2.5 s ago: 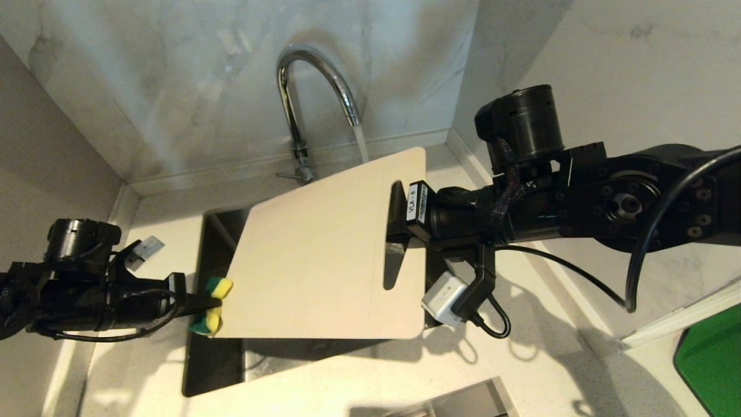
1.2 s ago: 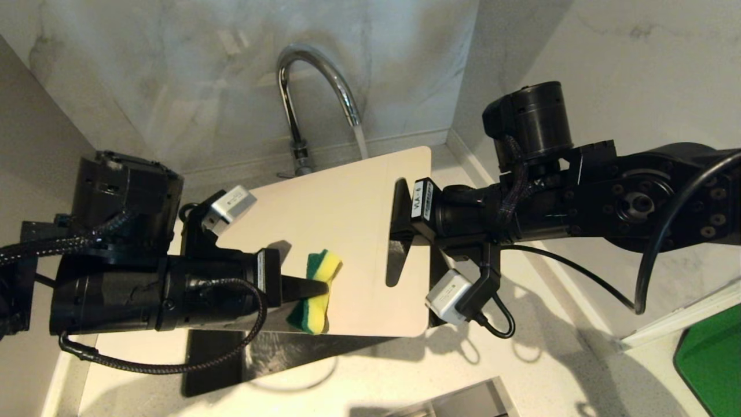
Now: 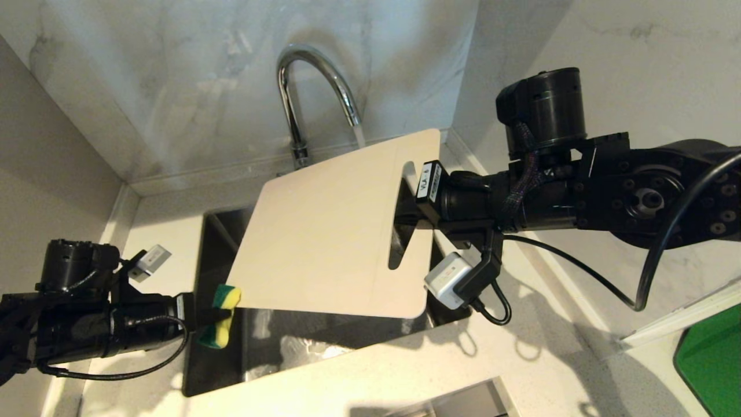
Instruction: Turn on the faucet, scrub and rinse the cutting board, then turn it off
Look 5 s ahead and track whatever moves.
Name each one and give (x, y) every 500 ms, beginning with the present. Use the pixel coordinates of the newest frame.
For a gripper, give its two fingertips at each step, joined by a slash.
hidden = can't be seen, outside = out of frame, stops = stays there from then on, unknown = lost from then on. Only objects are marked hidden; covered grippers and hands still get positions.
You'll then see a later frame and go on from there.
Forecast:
beige cutting board: (333, 233) (327, 222) (321, 211) (319, 207) (322, 213) (328, 222) (332, 238) (334, 243) (335, 247) (351, 248) (373, 240)
yellow and green sponge: (220, 316) (209, 288) (197, 260) (188, 248) (174, 257) (154, 278) (156, 255) (179, 225) (206, 194) (215, 171) (205, 160)
robot's left gripper: (224, 318)/(225, 318) (204, 304)/(205, 303) (197, 248)/(198, 247) (191, 249)/(192, 249) (184, 247)/(184, 246) (161, 281)/(162, 280) (162, 262)/(162, 261) (188, 219)/(188, 218) (237, 203)/(237, 202) (222, 175)/(223, 174) (210, 163)/(210, 162)
robot's right gripper: (390, 217)/(387, 214) (390, 218)/(387, 215) (392, 226)/(387, 222) (395, 228)/(391, 224) (396, 231)/(392, 227) (398, 231)/(394, 228) (399, 242)/(395, 238) (386, 267)/(382, 264) (386, 272)/(382, 270) (403, 254)/(399, 252) (424, 247)/(421, 244)

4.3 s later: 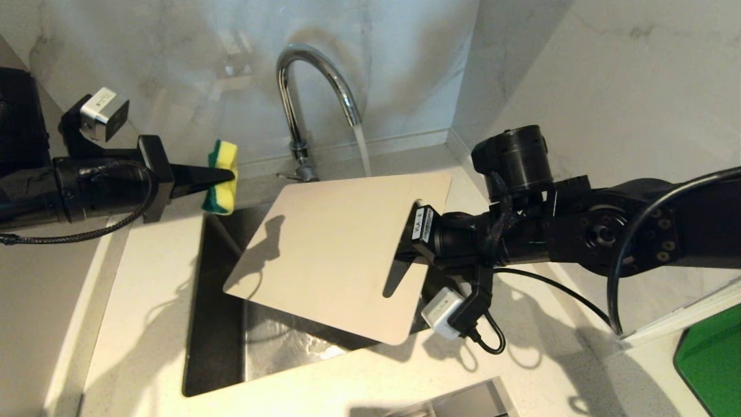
beige cutting board: (336, 249) (367, 246) (379, 234) (379, 227) (380, 238) (381, 249) (380, 258) (366, 257) (366, 257) (363, 255) (358, 242)
yellow and green sponge: (220, 177) (210, 165) (201, 157) (203, 158) (208, 163) (212, 168) (217, 173) (223, 177) stops
robot's left gripper: (228, 181)/(229, 180) (216, 169)/(217, 168) (208, 162)/(209, 161) (210, 162)/(210, 161) (211, 164)/(211, 163) (216, 168)/(216, 167) (225, 176)/(225, 175) (230, 181)/(231, 180) stops
robot's right gripper: (396, 256)/(392, 253) (419, 252)/(415, 249) (427, 241)/(424, 238) (426, 233)/(423, 231) (429, 245)/(426, 242) (437, 256)/(433, 253) (433, 261)/(429, 258) (425, 253)/(421, 250) (418, 247)/(414, 246) (411, 244)/(407, 243) (406, 234)/(402, 233)

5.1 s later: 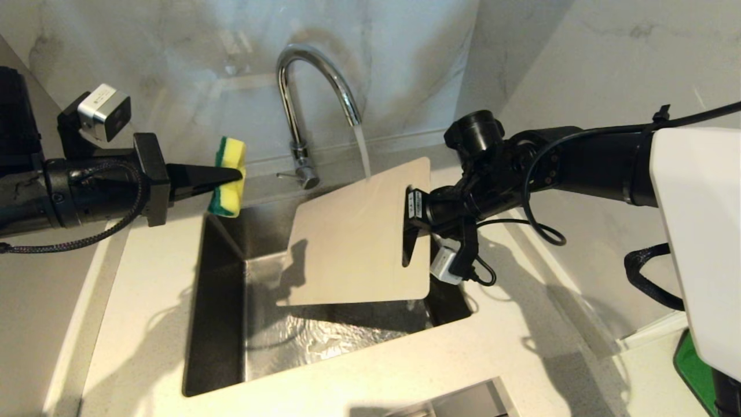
beige cutting board: (358, 240) (358, 240) (359, 241) (356, 242) (343, 244) (329, 245) (316, 245) (314, 240) (327, 241) (334, 242) (337, 245)
yellow and green sponge: (227, 177) (227, 177) (228, 177) (229, 178) (233, 183) (247, 185) (273, 163) (320, 187) (325, 195) (304, 211) (282, 228)
robot's left gripper: (235, 181)/(235, 180) (235, 181)/(235, 180) (235, 181)/(236, 180) (235, 181)/(236, 180) (239, 186)/(239, 186) (250, 188)/(251, 187) (277, 164)/(277, 164) (327, 190)/(328, 189) (331, 200)/(331, 199) (308, 217)/(308, 217) (286, 232)/(286, 232)
robot's right gripper: (405, 234)/(402, 232) (405, 234)/(401, 233) (405, 234)/(401, 232) (401, 234)/(397, 232) (390, 234)/(386, 233) (388, 231)/(383, 230) (373, 230)/(369, 228) (373, 225)/(368, 223) (375, 222)/(370, 220) stops

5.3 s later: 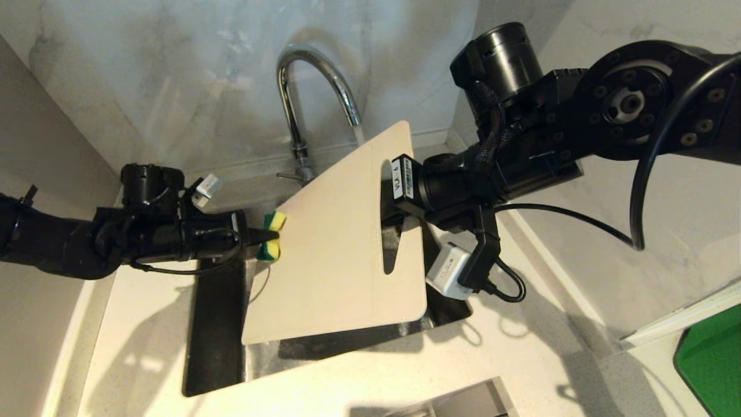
beige cutting board: (337, 247) (335, 246) (326, 241) (322, 238) (325, 235) (330, 235) (333, 234) (326, 234) (327, 234) (326, 215) (326, 188)
yellow and green sponge: (272, 236) (249, 241) (285, 217) (316, 217) (306, 246) (266, 262) (238, 269) (210, 249) (174, 179) (105, 80) (71, 45)
robot's left gripper: (273, 239)/(274, 239) (252, 244)/(252, 243) (270, 214)/(271, 213) (337, 222)/(338, 221) (314, 249)/(315, 248) (269, 265)/(269, 265) (242, 281)/(242, 280) (213, 257)/(213, 256) (181, 186)/(181, 185) (113, 73)/(113, 72) (74, 50)/(75, 50)
robot's right gripper: (377, 221)/(373, 219) (379, 220)/(375, 219) (379, 219)/(375, 217) (383, 215)/(379, 213) (385, 212)/(381, 210) (385, 213)/(381, 210) (386, 211)/(381, 208) (386, 212)/(381, 210) (389, 216)/(385, 214) (398, 201)/(394, 198) (412, 165)/(407, 161)

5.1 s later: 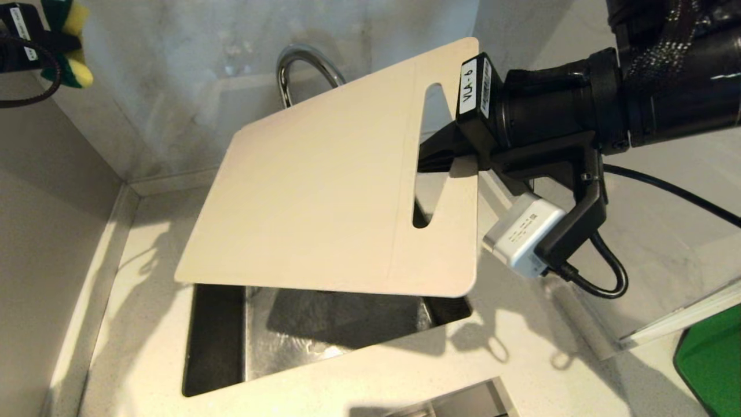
beige cutting board: (326, 184) (362, 155) (422, 104) (483, 52) (544, 0) (535, 61) (521, 150) (529, 242) (536, 302) (531, 327) (524, 339)
yellow and green sponge: (68, 43) (73, 49) (76, 58) (78, 66) (81, 74) (90, 87) (101, 97) (117, 116) (132, 131) (144, 143) (154, 151)
robot's left gripper: (74, 50)/(76, 50) (81, 58)/(82, 57) (85, 71)/(87, 71) (88, 77)/(90, 77) (90, 82)/(91, 82) (97, 96)/(99, 96) (111, 103)/(113, 102) (126, 124)/(128, 124) (138, 134)/(139, 134) (149, 148)/(151, 147) (159, 154)/(160, 153)
robot's right gripper: (415, 165)/(410, 160) (460, 133)/(455, 127) (481, 20)/(478, 10) outside outside (601, 87)/(606, 76) (585, 200)/(587, 192) (586, 298)/(587, 292) (587, 359)/(587, 353) (577, 383)/(576, 377) (573, 402)/(572, 395)

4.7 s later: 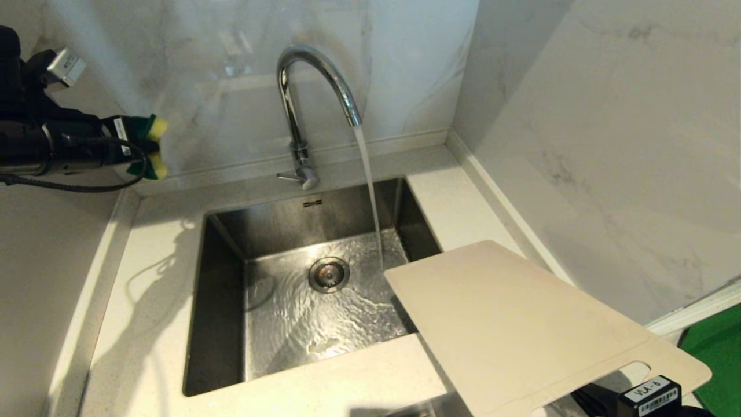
beige cutting board: (528, 334) (521, 341) (508, 347) (495, 353) (482, 359) (473, 349) (468, 345) (465, 342) (463, 338) (461, 334) (462, 330)
yellow and green sponge: (147, 147) (157, 154) (174, 160) (191, 165) (208, 171) (209, 172) (210, 175) (210, 177) (206, 175) (202, 173) (191, 162)
robot's left gripper: (153, 151)/(154, 151) (162, 158)/(163, 158) (182, 162)/(183, 162) (202, 172)/(203, 172) (210, 174)/(211, 174) (210, 174)/(211, 174) (212, 178)/(213, 177) (210, 180)/(210, 180) (209, 179)/(210, 179) (205, 176)/(206, 176) (191, 164)/(192, 164)
robot's right gripper: (574, 388)/(574, 382) outside/(571, 411) outside outside outside outside outside outside outside outside outside

